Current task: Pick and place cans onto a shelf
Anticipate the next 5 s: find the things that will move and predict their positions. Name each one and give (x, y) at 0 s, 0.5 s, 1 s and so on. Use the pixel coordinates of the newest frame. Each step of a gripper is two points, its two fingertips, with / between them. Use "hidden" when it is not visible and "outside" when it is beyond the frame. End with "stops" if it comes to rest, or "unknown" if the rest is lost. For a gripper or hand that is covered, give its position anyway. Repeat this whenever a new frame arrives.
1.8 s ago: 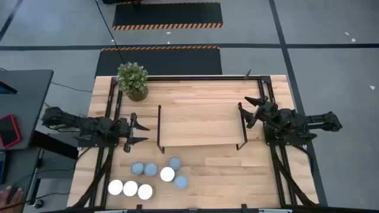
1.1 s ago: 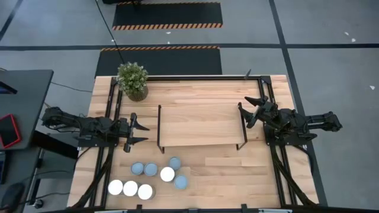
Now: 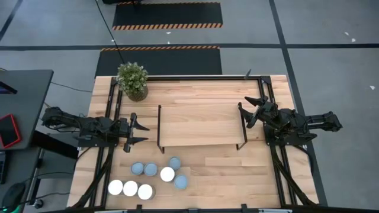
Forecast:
robot's left gripper: (150, 130)/(148, 139) (144, 119)/(143, 127) (144, 119)/(142, 127) (145, 119)/(143, 127) (147, 128)/(145, 136) (150, 126)/(147, 140) (152, 136)/(148, 148) (147, 156)/(148, 166) (142, 176)/(146, 185) (137, 187)/(141, 194) (140, 180)/(149, 193)
robot's right gripper: (238, 107)/(245, 97) (240, 105)/(246, 95) (242, 103)/(247, 94) (243, 107)/(246, 95) (236, 110)/(239, 98) (225, 118)/(227, 104) (218, 125)/(220, 110) (221, 124)/(222, 108) (219, 126)/(220, 110) stops

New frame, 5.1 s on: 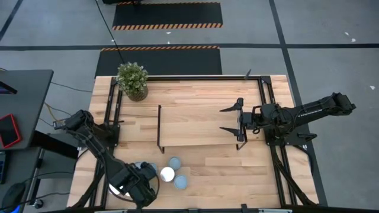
tall can with yellow-green label: (168, 173) (168, 173) (168, 173) hidden hidden (172, 163) (177, 152) hidden hidden (172, 104) hidden
robot's left gripper: (141, 181)/(150, 195) (154, 167)/(161, 181) (160, 169)/(163, 184) (165, 167)/(168, 182) (167, 165)/(171, 178) (168, 160)/(172, 173) (176, 152)/(180, 166) (169, 113)/(176, 125) (165, 103)/(173, 112) (166, 105)/(173, 117) (166, 106)/(173, 118)

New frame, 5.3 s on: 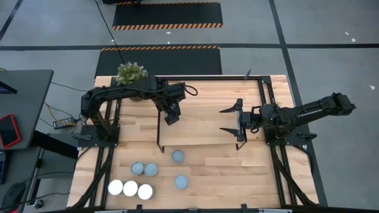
robot's left gripper: (166, 105)/(174, 118) (167, 107)/(174, 120) (166, 106)/(174, 119) (163, 109)/(170, 122) (157, 113)/(165, 126) (157, 139)/(165, 155) (163, 173)/(173, 189) (161, 189)/(172, 202) (150, 185)/(159, 198) (140, 190)/(147, 205) (137, 189)/(137, 206)
robot's right gripper: (219, 128)/(219, 112) (219, 128)/(219, 112) (219, 128)/(219, 112) (219, 127)/(219, 111) (219, 128)/(219, 112) (219, 129)/(219, 113) (218, 133)/(217, 118) stops

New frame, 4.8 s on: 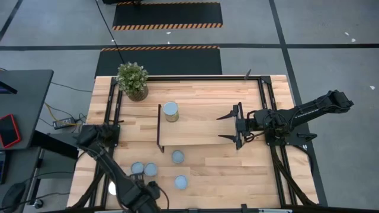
robot's left gripper: (138, 192)/(139, 210) (140, 185)/(139, 202) (141, 183)/(140, 199) (149, 179)/(150, 195) (156, 177)/(159, 193) (164, 171)/(169, 186) (166, 168)/(172, 182) (170, 164)/(176, 178) (173, 167)/(178, 181) (173, 165)/(178, 179) (174, 162)/(181, 178)

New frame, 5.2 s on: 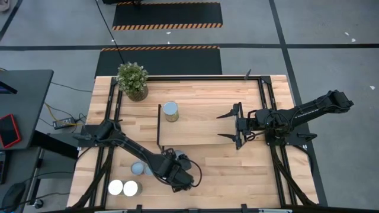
robot's left gripper: (175, 161)/(181, 177) (176, 162)/(180, 178) (172, 165)/(171, 183) (168, 166)/(165, 183) (166, 167)/(163, 183) (168, 167)/(167, 181) (172, 164)/(172, 177) (177, 152)/(179, 166) (176, 134)/(178, 148) (165, 124)/(168, 137) (164, 124)/(168, 140)

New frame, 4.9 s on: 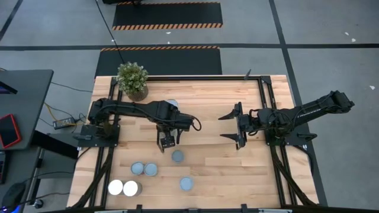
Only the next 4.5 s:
robot's left gripper: (164, 123)/(168, 139) (165, 127)/(167, 143) (169, 122)/(171, 139) (172, 120)/(171, 138) (178, 109)/(182, 129) (163, 124)/(168, 143) (153, 114)/(157, 133) (160, 126)/(160, 144) (158, 115)/(163, 128) (149, 159)/(152, 169)
robot's right gripper: (220, 135)/(218, 119) (220, 134)/(218, 119) (220, 134)/(218, 119) (220, 134)/(218, 119) (220, 133)/(218, 118) (220, 131)/(218, 118) (222, 133)/(220, 117) (220, 122)/(218, 111) (205, 126)/(206, 111) (208, 137)/(207, 121)

